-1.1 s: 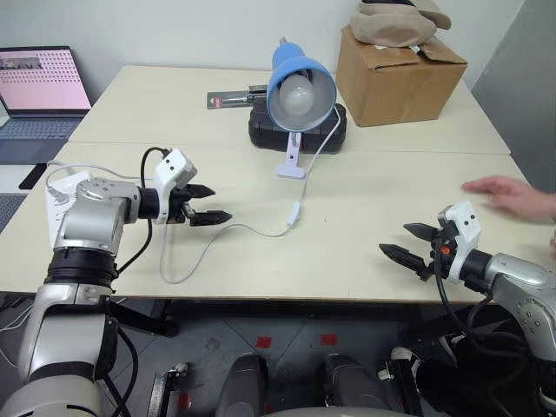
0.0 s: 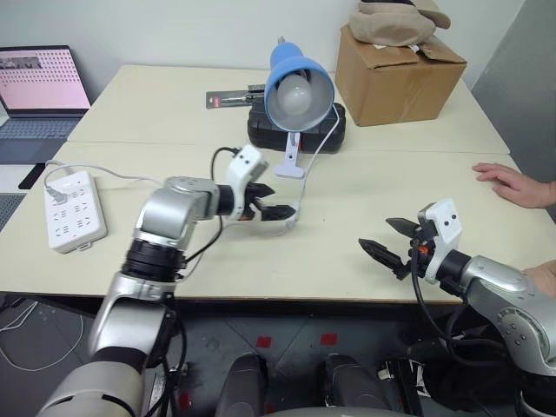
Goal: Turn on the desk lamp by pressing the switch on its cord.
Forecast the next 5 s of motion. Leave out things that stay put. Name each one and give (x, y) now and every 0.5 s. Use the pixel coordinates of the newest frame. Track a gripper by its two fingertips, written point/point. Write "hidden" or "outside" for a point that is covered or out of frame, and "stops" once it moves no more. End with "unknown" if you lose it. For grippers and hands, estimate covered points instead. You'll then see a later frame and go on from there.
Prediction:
white inline cord switch: (295, 214) (295, 214) (293, 212) (293, 208) (300, 208) (308, 210) (314, 211) (314, 212) (314, 213) (317, 218) (322, 224)
left gripper: (275, 192)/(296, 211) (286, 199)/(306, 214) (289, 201)/(305, 205) (301, 195)/(307, 196) (313, 187)/(317, 185) (321, 187)/(324, 184) (325, 188)/(328, 184) (325, 187)/(328, 184) (325, 189)/(328, 185) (319, 189)/(323, 185) (311, 189)/(316, 184)
right gripper: (385, 220)/(358, 240) (380, 221)/(350, 239) (381, 219)/(350, 235) (367, 220)/(345, 229) (342, 223)/(335, 221) (325, 221)/(320, 215) (310, 216)/(305, 211) (311, 215)/(307, 210) (310, 216)/(307, 213) (328, 221)/(324, 217) (350, 228)/(345, 223)

